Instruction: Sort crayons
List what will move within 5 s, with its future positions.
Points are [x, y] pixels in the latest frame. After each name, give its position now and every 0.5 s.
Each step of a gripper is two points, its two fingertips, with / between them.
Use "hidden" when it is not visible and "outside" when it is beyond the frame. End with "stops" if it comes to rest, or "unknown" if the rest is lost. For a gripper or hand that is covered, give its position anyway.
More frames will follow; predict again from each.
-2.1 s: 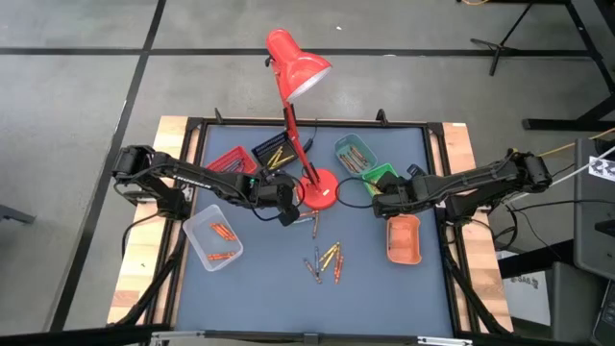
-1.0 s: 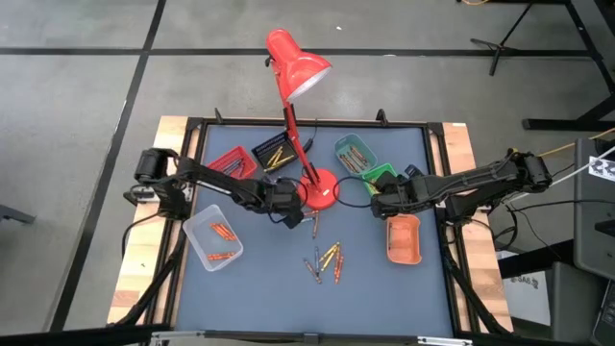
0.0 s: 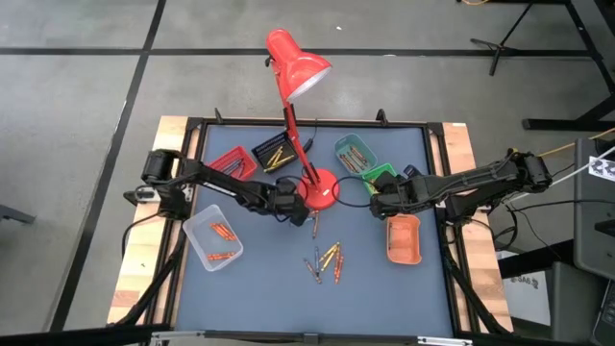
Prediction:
robot's left gripper: [291, 203]/[293, 204] [290, 205]/[293, 207] [290, 205]/[291, 205] [289, 196]/[290, 197] [286, 169]/[286, 170] [280, 155]/[280, 156] [278, 154]/[282, 157] [284, 166]/[287, 169] [291, 195]/[293, 198] [295, 222]/[297, 227] [293, 223]/[295, 227]

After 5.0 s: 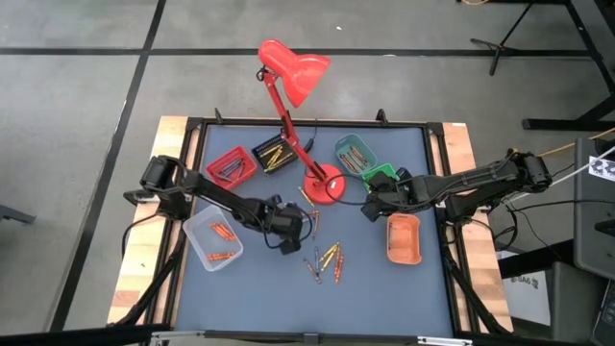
green crayon: [301, 221] [301, 221] [301, 221] [304, 220] [315, 221] [322, 220] [328, 220] [333, 219] hidden hidden hidden
robot's left gripper: [293, 223]/[295, 227] [293, 226]/[294, 229] [293, 228]/[293, 228] [296, 227]/[296, 227] [309, 228]/[309, 229] [326, 223]/[326, 224] [330, 220]/[330, 220] stops
robot's right gripper: [371, 193]/[377, 187] [371, 193]/[377, 187] [371, 195]/[377, 189] [356, 211]/[359, 204] [340, 219]/[340, 210] [340, 219]/[340, 210] [340, 219]/[340, 210] [340, 217]/[340, 212] [340, 217]/[340, 216] [352, 220]/[352, 219] [388, 244]/[388, 243]

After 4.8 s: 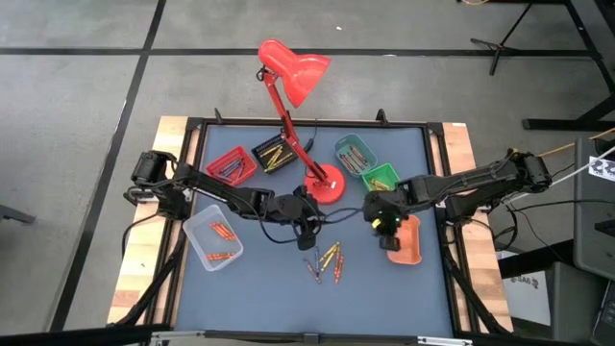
robot's left gripper: [327, 216]/[328, 222] [327, 216]/[328, 222] [326, 217]/[327, 223] [309, 217]/[310, 222] [304, 212]/[306, 218] [304, 216]/[304, 218] [299, 218]/[299, 218] [271, 230]/[271, 230] [227, 237]/[227, 238] [211, 239]/[211, 240] [214, 234]/[214, 240]
robot's right gripper: [374, 234]/[374, 233] [404, 253]/[403, 252] [406, 241]/[406, 239] [404, 240]/[404, 233] [396, 240]/[396, 234] [367, 240]/[367, 234] [351, 231]/[350, 224] [345, 229]/[343, 221] [326, 233]/[324, 225] [314, 234]/[313, 227] [314, 236]/[312, 229]

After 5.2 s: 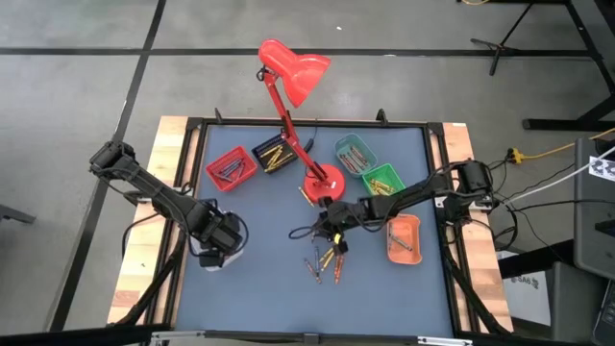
robot's left gripper: [215, 234]/[215, 240] [216, 235]/[217, 241] [219, 234]/[219, 240] [229, 236]/[230, 242] [253, 237]/[254, 242] [253, 237]/[254, 242] [254, 237]/[255, 243] [256, 236]/[257, 242] [267, 237]/[268, 243] [282, 242]/[282, 247] [281, 244]/[282, 249]
robot's right gripper: [314, 235]/[312, 228] [318, 232]/[315, 225] [317, 232]/[314, 226] [319, 234]/[315, 228] [314, 235]/[311, 229] [313, 231]/[308, 225] [316, 228]/[312, 223] [321, 227]/[320, 226] [318, 225]/[317, 224] [316, 222]/[316, 221] [314, 228]/[315, 220]

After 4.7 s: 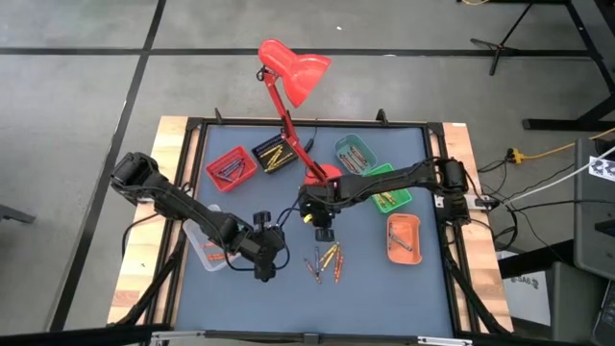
robot's right gripper: [315, 224]/[314, 220] [314, 222]/[315, 214] [314, 220]/[315, 213] [315, 217]/[315, 217] [330, 218]/[330, 218] [333, 227]/[333, 227] [324, 245]/[323, 238] [326, 246]/[325, 240] [327, 244]/[327, 242] [332, 239]/[332, 239] [342, 200]/[342, 200]

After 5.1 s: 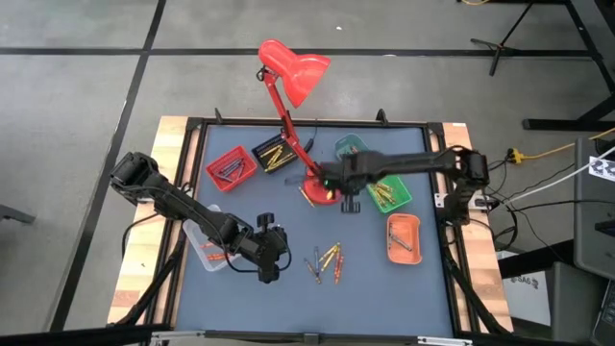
brown crayon: [312, 271] [312, 271] [312, 271] [312, 271] [313, 269] [316, 266] [319, 261] [325, 250] [343, 225] [349, 213] [353, 210]
robot's left gripper: [287, 246]/[287, 252] [290, 247]/[290, 253] [308, 250]/[307, 256] [313, 265]/[311, 270] [311, 265]/[309, 270] [310, 267]/[310, 267] [311, 265]/[311, 265] [327, 252]/[327, 253] [344, 224]/[344, 224] [353, 212]/[353, 213] [356, 210]/[356, 210]
robot's right gripper: [346, 189]/[346, 189] [355, 155]/[355, 153] [352, 152]/[355, 147] [350, 150]/[352, 145] [347, 149]/[350, 144] [352, 147]/[355, 142] [366, 163]/[368, 157] [361, 210]/[361, 203] [363, 223]/[362, 216] [361, 215]/[361, 208] [364, 213]/[364, 206]

